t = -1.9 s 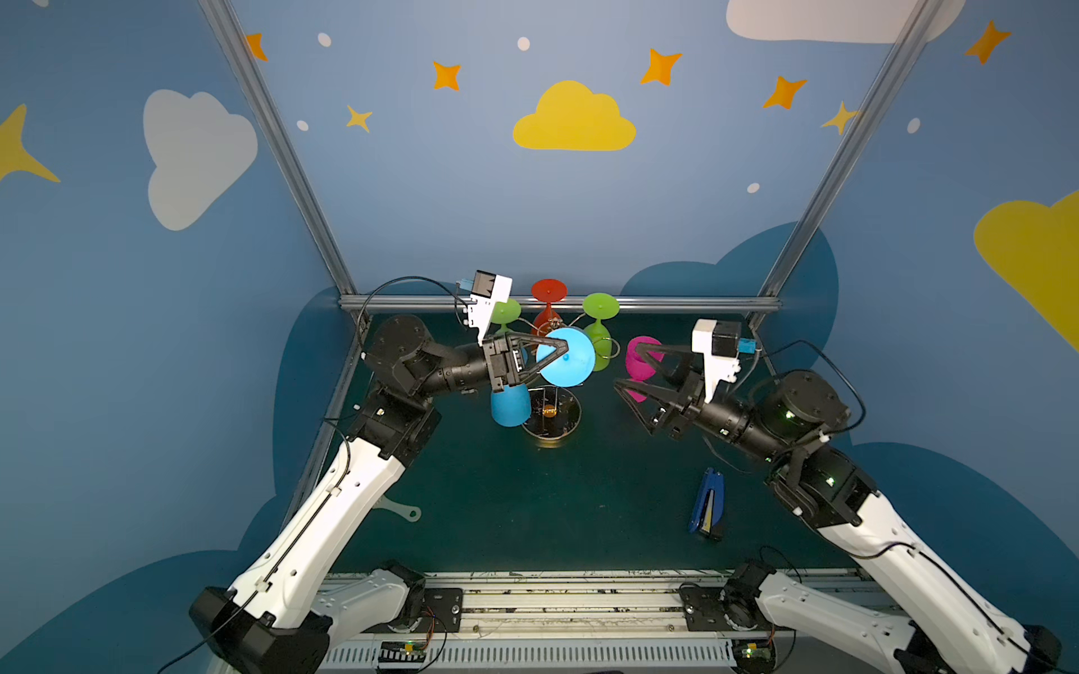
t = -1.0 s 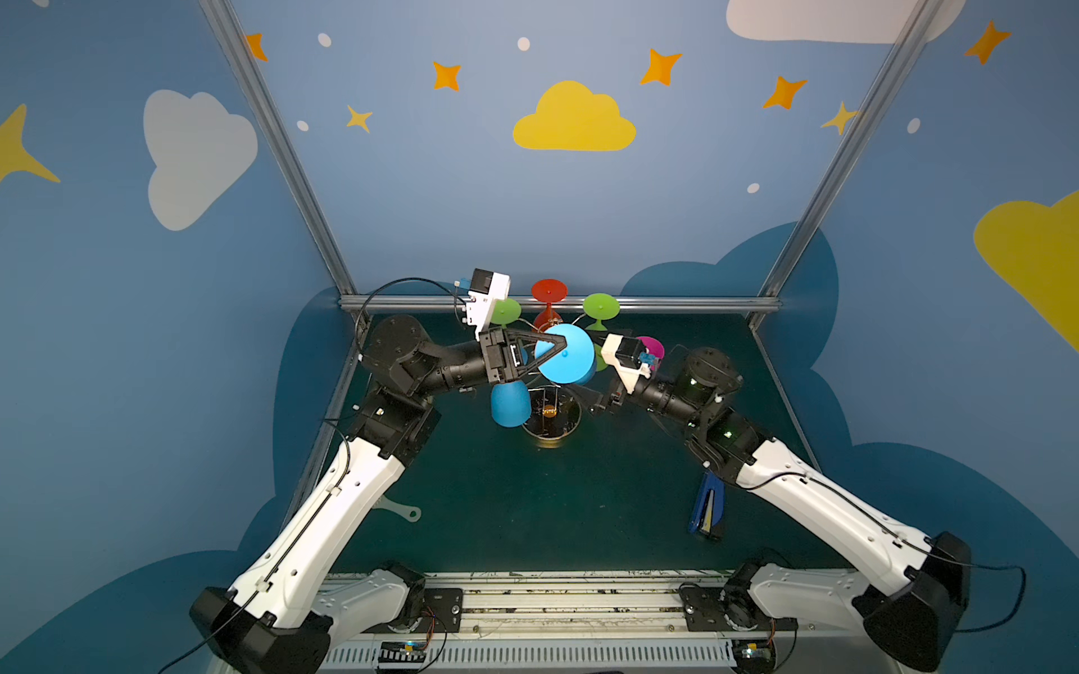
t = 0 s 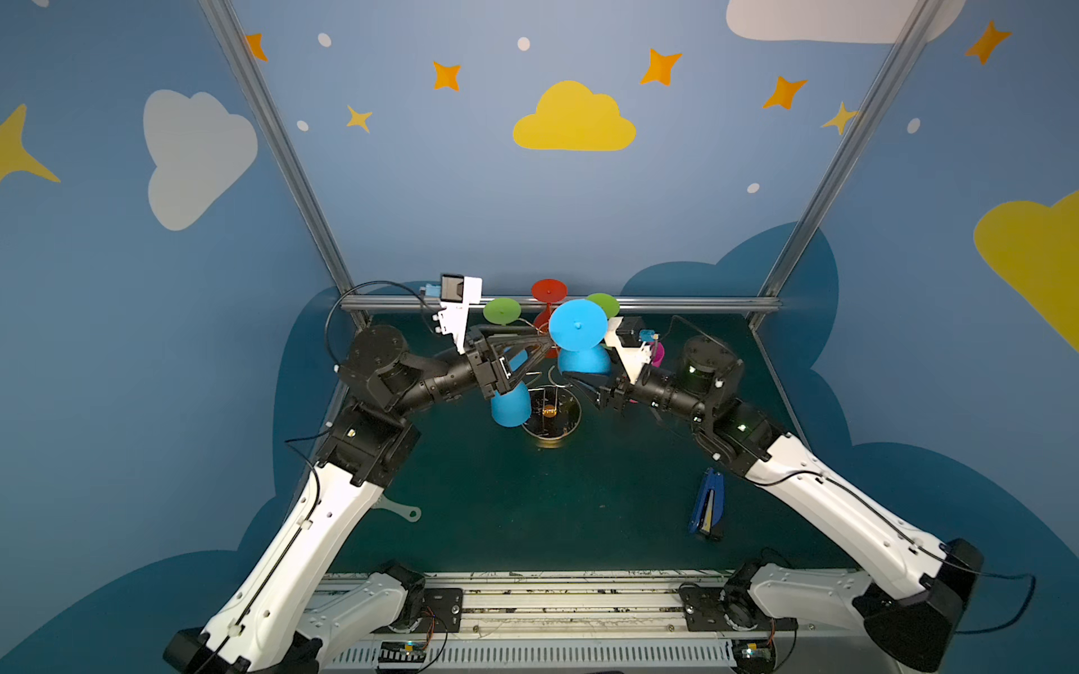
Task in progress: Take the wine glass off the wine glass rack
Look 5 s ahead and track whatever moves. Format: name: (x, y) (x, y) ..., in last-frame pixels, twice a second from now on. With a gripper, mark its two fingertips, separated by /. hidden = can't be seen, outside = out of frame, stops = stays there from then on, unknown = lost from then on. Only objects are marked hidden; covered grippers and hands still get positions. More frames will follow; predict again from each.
blue wine glass: (582, 340) (600, 361) (594, 375) (573, 384) (575, 373) (577, 359) (580, 356) (583, 360) (613, 366) (663, 376) (683, 414)
left gripper: (546, 337)/(551, 347) (529, 343)/(538, 363) (527, 346)/(539, 367) (534, 347)/(550, 364) (527, 345)/(539, 357) (518, 342)/(525, 347) (516, 341)/(521, 345) (519, 343)/(526, 347) (497, 339)/(504, 349) (459, 330)/(464, 350) (421, 339)/(428, 357)
right gripper: (580, 356)/(560, 374) (599, 374)/(583, 389) (596, 385)/(580, 401) (578, 391)/(561, 411) (608, 380)/(589, 404) (644, 366)/(623, 396) (654, 355)/(634, 382) (634, 351)/(622, 366) (656, 360)/(651, 371) (701, 374)/(700, 382) (708, 406)/(706, 415)

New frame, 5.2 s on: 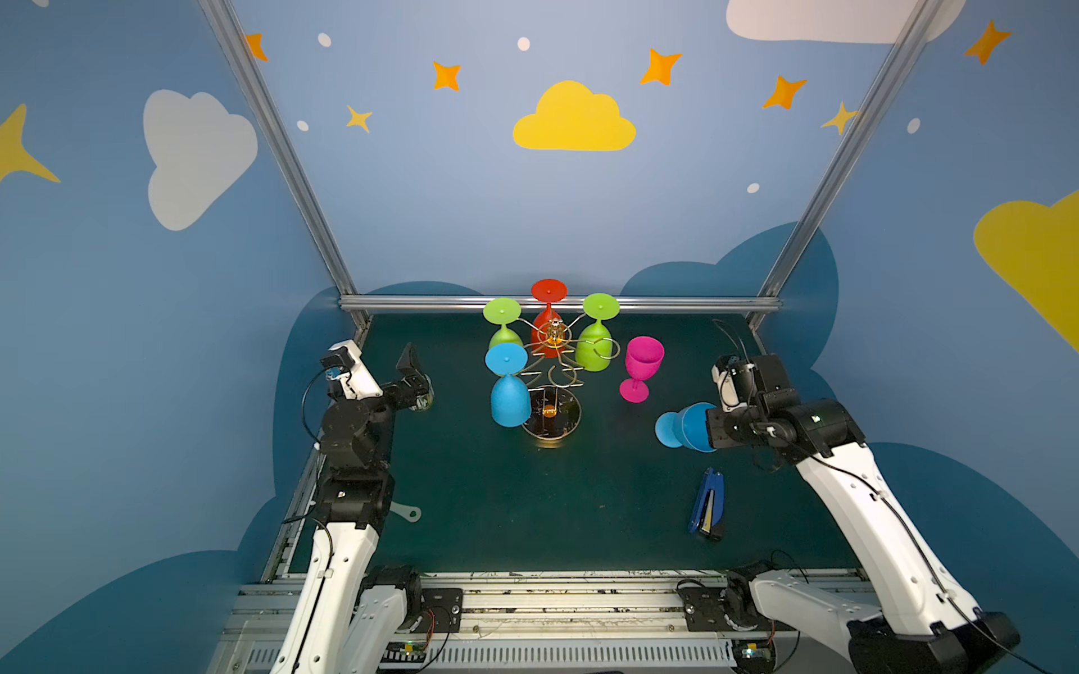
blue wine glass: (690, 426) (694, 388) (689, 368) (684, 354) stops
left gripper: (408, 342)/(416, 359) (399, 345)/(407, 360) (397, 345)/(405, 361) (396, 345)/(405, 361) (396, 346)/(405, 361) (401, 348)/(410, 361) (441, 357)/(447, 366) (477, 358)/(482, 366) (499, 352)/(501, 359) stops
right gripper: (710, 416)/(708, 426) (707, 372)/(707, 382) (700, 348)/(699, 357) (694, 333)/(692, 341) (698, 323)/(696, 335) (716, 325)/(712, 336) (698, 364)/(694, 375) (681, 391)/(678, 403) stops

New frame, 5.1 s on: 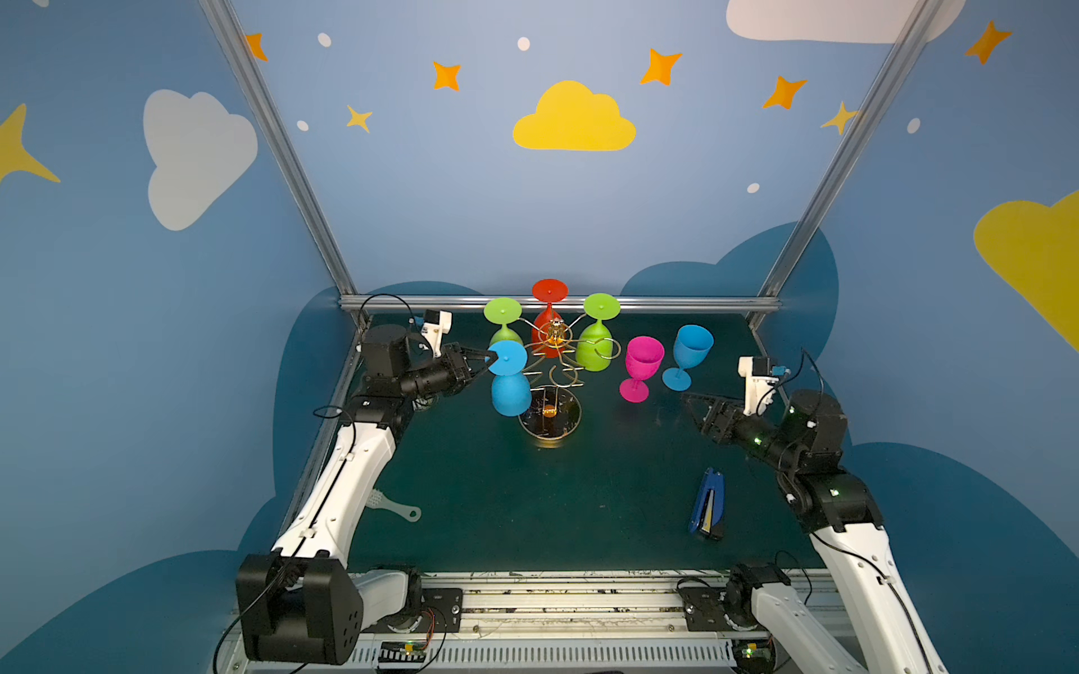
blue wine glass: (509, 382) (504, 374) (506, 371) (507, 371) (506, 363) (506, 358) (498, 353) (490, 349) (476, 346) (457, 345) (456, 348)
left gripper: (497, 354)/(497, 359) (497, 347)/(497, 352) (497, 344)/(497, 349) (504, 342)/(504, 347) (508, 335)/(508, 340) (511, 333)/(511, 338) (505, 329)/(505, 334) (498, 325)/(498, 330) (477, 323)/(478, 328) (447, 321)/(448, 326) (437, 330)/(439, 335)
right gripper: (688, 394)/(685, 406) (690, 394)/(686, 406) (693, 394)/(690, 406) (693, 394)/(690, 406) (693, 394)/(690, 406) (693, 394)/(690, 406) (693, 394)/(690, 406) (693, 394)/(690, 406) (692, 392)/(686, 403) (691, 387)/(681, 398) (681, 381)/(664, 397)

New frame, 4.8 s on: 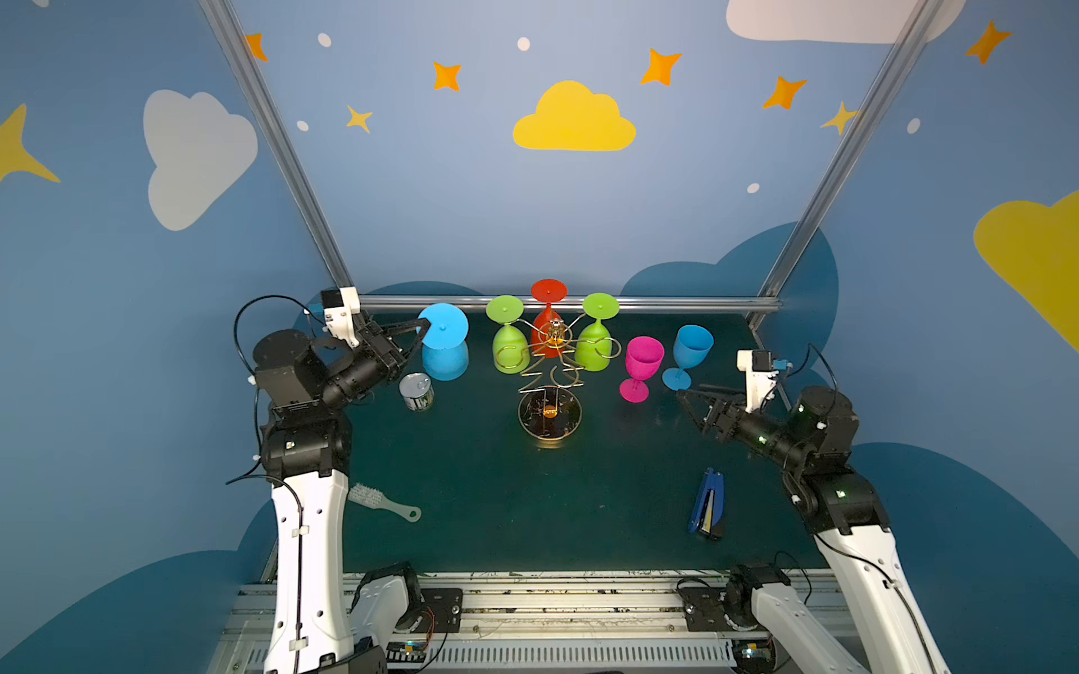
blue wine glass: (445, 344) (479, 372) (506, 371) (512, 362) (519, 358) (524, 356) (524, 352) (564, 366) (592, 382) (575, 389) (569, 398)
left gripper: (428, 320)/(430, 325) (457, 359)/(459, 364) (480, 347)/(480, 352) (485, 336)/(485, 341) (492, 331)/(492, 336) (498, 330)/(498, 335) (498, 323)/(498, 330) (498, 329)/(506, 345) (509, 344)/(523, 364) (533, 354)/(546, 374) (541, 355)/(549, 367)
right gripper: (690, 384)/(678, 394) (659, 384)/(644, 413) (610, 379)/(597, 420) (578, 365)/(558, 404) (554, 357)/(530, 393) (539, 354)/(512, 387) (537, 353)/(509, 383) (571, 374)/(548, 395) (593, 394)/(576, 407) (580, 398)/(561, 415) (574, 403)/(556, 420)

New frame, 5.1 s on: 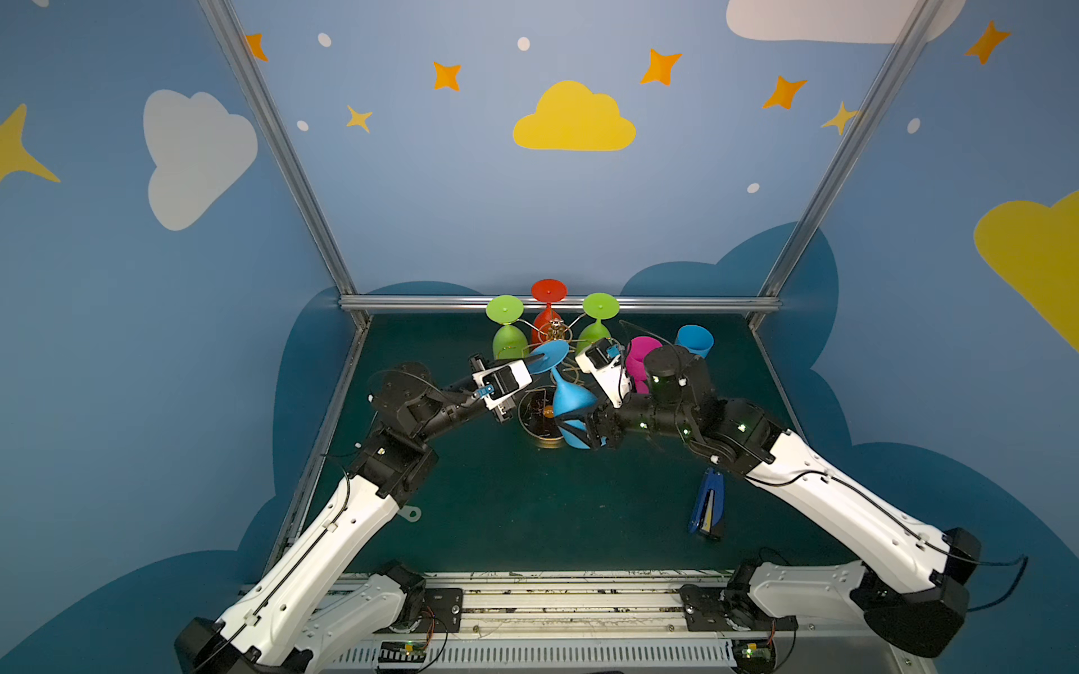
blue wine glass: (568, 399) (575, 394) (570, 379) (570, 377) (571, 377) (628, 386) (688, 447) (708, 423) (719, 387) (724, 370) (722, 364)
left gripper: (543, 356)/(550, 366) (524, 350)/(529, 356) (511, 350)/(516, 354) (511, 351)/(517, 355) (511, 356)/(523, 360) (508, 358)/(516, 365) (464, 335)/(469, 352) (428, 335)/(435, 356) (421, 334)/(429, 355) stops
right gripper: (573, 404)/(555, 421) (602, 381)/(582, 411) (664, 377)/(642, 408) (622, 376)/(608, 391) (622, 376)/(615, 388) (678, 393)/(673, 404) (722, 447)/(717, 452) (727, 413)/(723, 425) (727, 373)/(725, 383) (732, 353)/(729, 363) (731, 343)/(728, 352)

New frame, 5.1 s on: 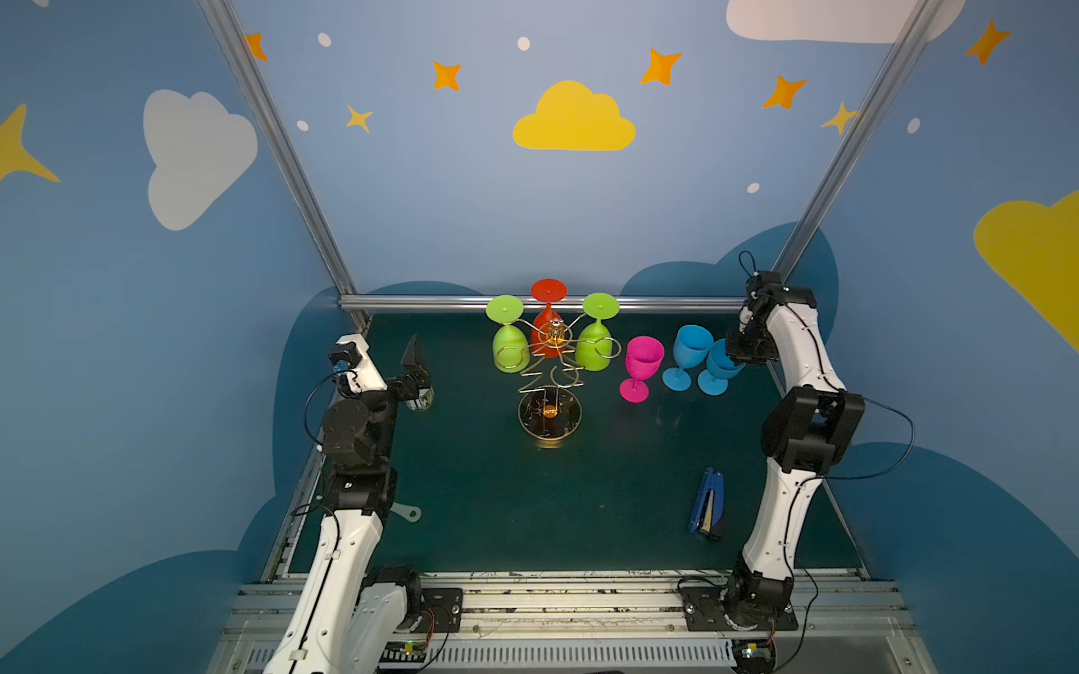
left gripper: (413, 334)/(421, 354) (411, 334)/(421, 354) (419, 329)/(427, 347) (435, 320)/(438, 334) (472, 316)/(475, 326) (493, 310)/(493, 318) (502, 310)/(502, 315) (501, 310)/(501, 315) (498, 310)/(498, 315) (491, 305)/(491, 310) (491, 305)/(491, 310)
right gripper: (730, 342)/(727, 350) (750, 322)/(747, 337) (737, 341)/(733, 353) (701, 394)/(695, 406) (671, 407)/(666, 418) (664, 416)/(661, 426) stops

